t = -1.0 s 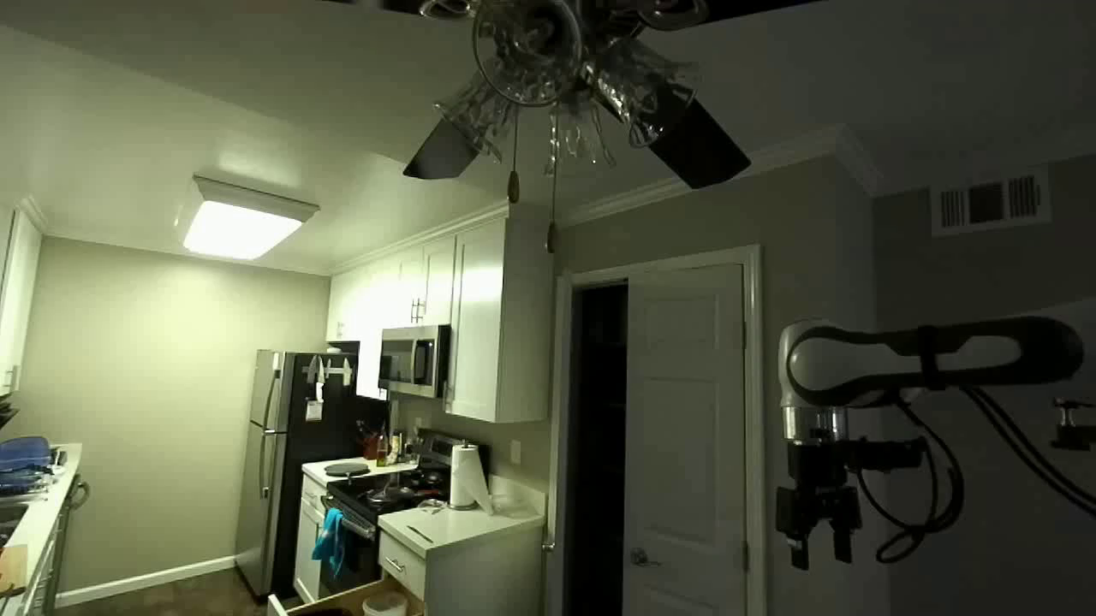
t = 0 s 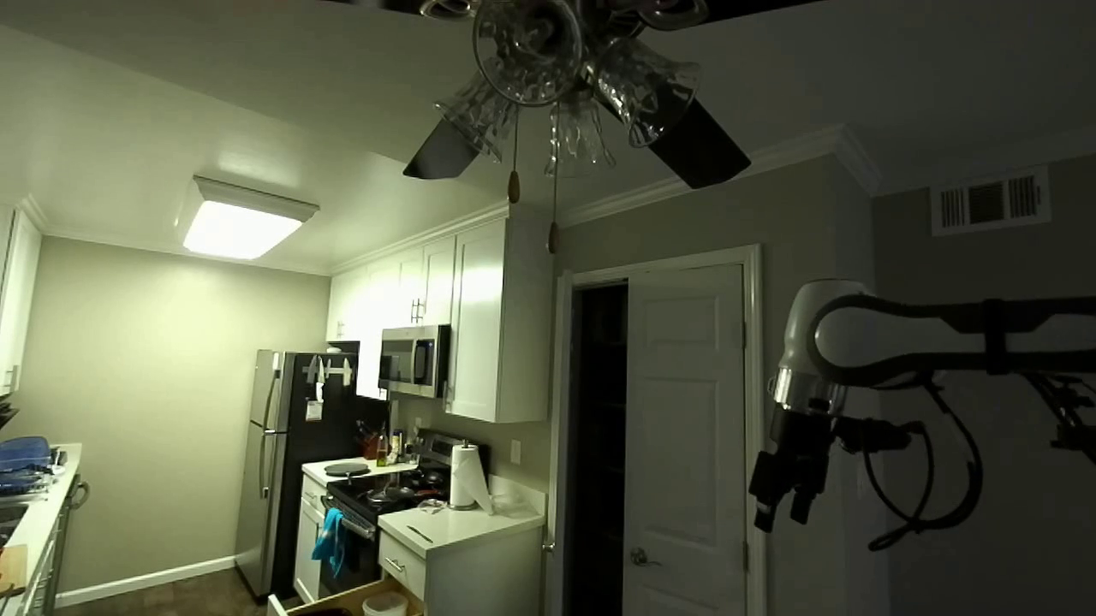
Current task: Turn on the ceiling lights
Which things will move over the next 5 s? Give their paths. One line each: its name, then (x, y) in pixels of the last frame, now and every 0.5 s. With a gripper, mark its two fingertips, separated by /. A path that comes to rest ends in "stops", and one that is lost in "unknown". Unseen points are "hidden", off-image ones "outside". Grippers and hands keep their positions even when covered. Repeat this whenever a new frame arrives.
gripper: (798, 522)/(764, 529) (742, 474)/(713, 476) (689, 408)/(664, 398) (687, 405)/(663, 394) (686, 405)/(662, 394) (662, 379)/(638, 367) (605, 310)/(579, 293) (575, 263)/(545, 254) (574, 241)/(541, 235) (573, 232)/(539, 229) (557, 239)/(539, 240)

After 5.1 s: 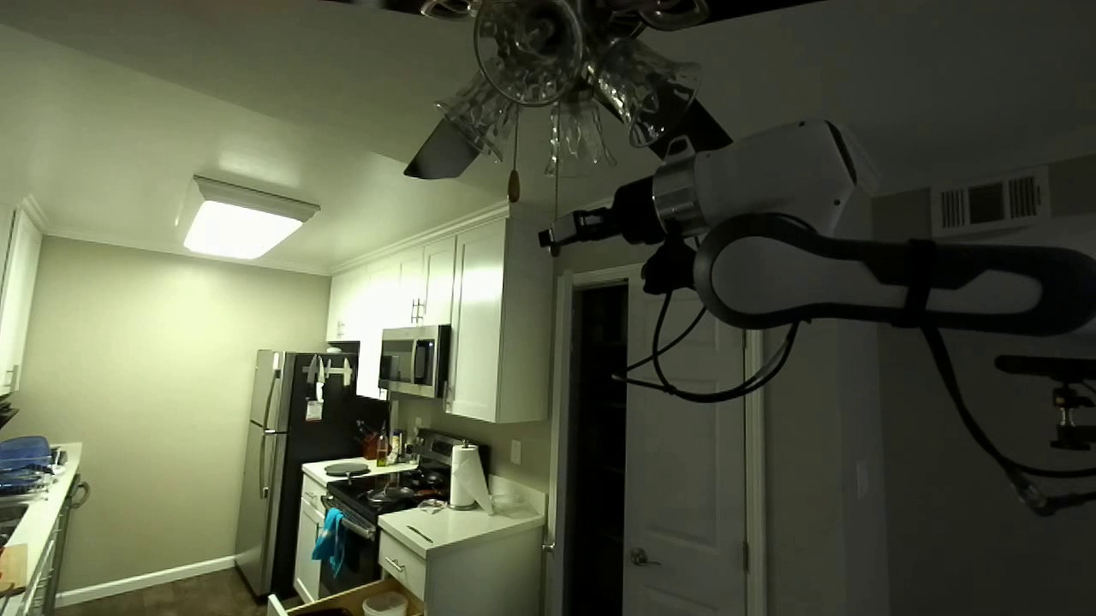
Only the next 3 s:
long pull chain with wooden knob: (555, 229) (559, 233) (558, 222) (546, 167) (563, 191) (579, 215) (589, 229)
gripper: (556, 240)/(540, 240) (553, 242)/(546, 242) (563, 253)/(556, 255) (567, 274)/(553, 279) (574, 295)/(544, 306) stops

